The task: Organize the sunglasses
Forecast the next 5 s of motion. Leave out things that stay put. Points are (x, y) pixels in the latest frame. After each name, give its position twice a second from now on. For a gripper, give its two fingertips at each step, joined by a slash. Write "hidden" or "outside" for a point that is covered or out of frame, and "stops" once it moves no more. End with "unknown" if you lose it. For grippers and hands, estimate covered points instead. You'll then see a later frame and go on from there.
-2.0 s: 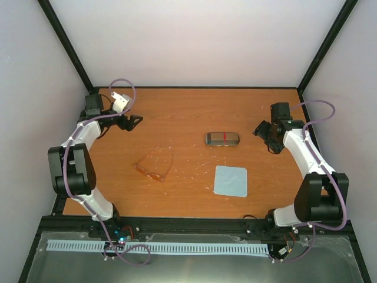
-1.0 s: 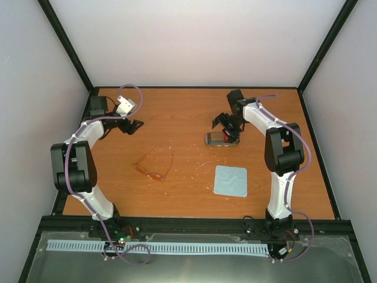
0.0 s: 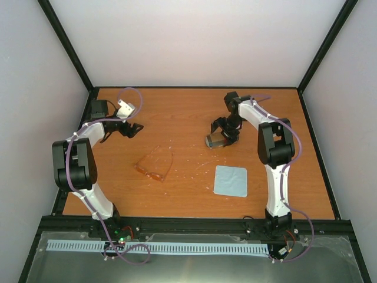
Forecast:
robot's right gripper: (212, 133)/(224, 146) (219, 124)/(232, 136) (236, 116)/(236, 116) (227, 124)/(227, 124) (228, 137)/(228, 137) (227, 131)/(236, 135) (227, 138)/(227, 138) (228, 146)/(228, 146) (227, 138)/(228, 139) (218, 122)/(230, 127) (212, 133)/(228, 133)

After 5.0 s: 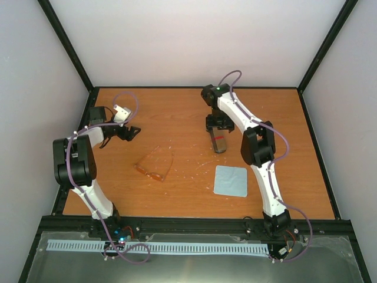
plaid glasses case: (218, 139) (218, 139) (218, 139) (218, 139) (218, 139) (207, 134) (191, 131) (177, 129) (173, 126) stops
robot's left gripper: (128, 121)/(139, 130) (127, 121)/(139, 130) (127, 122)/(139, 130) (127, 122)/(139, 131) (127, 123)/(139, 131) (133, 120)/(145, 129) (155, 117)/(163, 128) (158, 112)/(166, 123) stops
robot's right gripper: (213, 134)/(229, 133) (212, 141)/(231, 137) (210, 142)/(229, 139) (211, 142)/(228, 139) (212, 145)/(226, 143) (202, 140)/(214, 140) (181, 129)/(189, 132) (171, 133)/(178, 136) (168, 129)/(175, 133) stops

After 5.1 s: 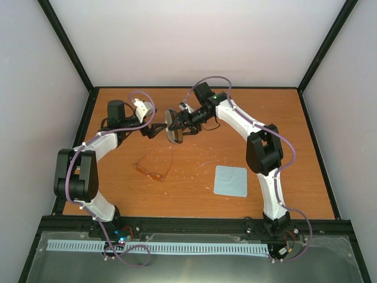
plaid glasses case: (174, 126) (172, 123) (174, 125) (173, 126) (174, 128) (174, 129) (174, 130) (178, 130) (182, 130) (189, 137) (192, 139)
robot's left gripper: (157, 111)/(167, 126) (155, 120)/(165, 132) (158, 107)/(166, 118) (162, 112)/(169, 125) (160, 114)/(168, 129) (159, 114)/(168, 130) (160, 115)/(168, 131) (162, 121)/(170, 138) (150, 119)/(162, 132) (146, 121)/(158, 133) (145, 121)/(158, 133)
robot's right gripper: (169, 129)/(177, 134) (167, 123)/(174, 127) (169, 130)/(177, 133) (169, 130)/(177, 133) (170, 131)/(179, 135) (170, 131)/(178, 135) (170, 132)/(179, 136) (168, 128)/(177, 132) (181, 128)/(188, 131) (188, 137)/(196, 142) (190, 138)/(201, 143)

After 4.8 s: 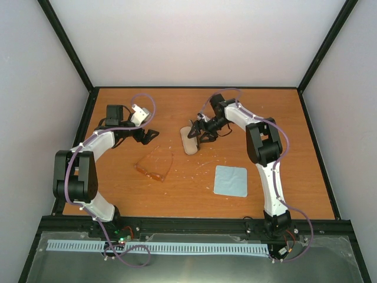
plaid glasses case: (190, 139) (197, 139) (195, 135) (202, 107) (204, 127) (200, 129) (199, 128) hidden (201, 123) stops
robot's left gripper: (145, 121)/(158, 133) (146, 122)/(158, 134) (145, 122)/(158, 135) (140, 115)/(154, 126) (138, 111)/(152, 123) (137, 113)/(151, 124) (137, 114)/(151, 125) (137, 116)/(151, 126) (151, 113)/(163, 126) (181, 120)/(189, 134) (185, 124)/(193, 137)
robot's right gripper: (189, 137)/(198, 142) (196, 142)/(204, 144) (201, 142)/(202, 142) (214, 105)/(215, 104) (212, 120)/(212, 119) (205, 119)/(205, 118) (203, 123)/(204, 118) (202, 123)/(203, 115) (216, 103)/(221, 100) (237, 151)/(249, 153) (237, 168)/(242, 170)

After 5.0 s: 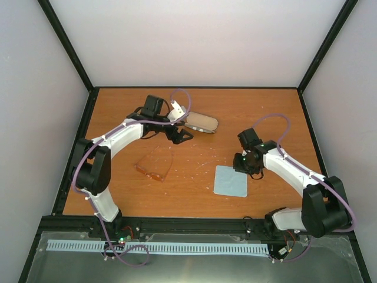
light blue cleaning cloth: (230, 181) (230, 181) (228, 179) (218, 171) stops
robot's left gripper: (185, 124)/(193, 137) (184, 128)/(192, 141) (183, 131)/(191, 143) (182, 129)/(190, 142) (181, 128)/(190, 141) (180, 128)/(189, 140) (179, 127)/(188, 139) (179, 128)/(188, 140) (194, 145)/(198, 152) (200, 152)/(202, 158) (205, 152)/(207, 158)
robot's right gripper: (236, 168)/(242, 169) (219, 175)/(224, 175) (212, 172)/(217, 172) (201, 162)/(206, 162) (216, 150)/(223, 150) (231, 162)/(238, 162) (230, 163)/(237, 163) (230, 163)/(230, 163) stops

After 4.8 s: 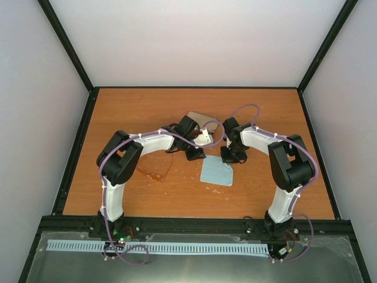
light blue cleaning cloth: (217, 170) (217, 170) (217, 170) (216, 170) (217, 167) (219, 165) (219, 165) (219, 164) (219, 164) stops
robot's left gripper: (203, 152)/(205, 158) (205, 153)/(207, 159) (205, 154)/(206, 156) (206, 156)/(206, 156) (204, 151)/(204, 152) (204, 146)/(206, 151) (203, 150)/(206, 155) (203, 153)/(205, 157) (205, 154)/(205, 154) (208, 148)/(208, 148) (207, 151)/(207, 151)
robot's right gripper: (228, 163)/(228, 163) (228, 163)/(228, 163) (228, 163)/(228, 163) (227, 163)/(228, 163) (228, 158)/(229, 158) (228, 154)/(228, 154) (228, 154)/(228, 154) (228, 155)/(228, 155) (228, 156)/(228, 156) (232, 152)/(232, 152) (232, 154)/(232, 154)

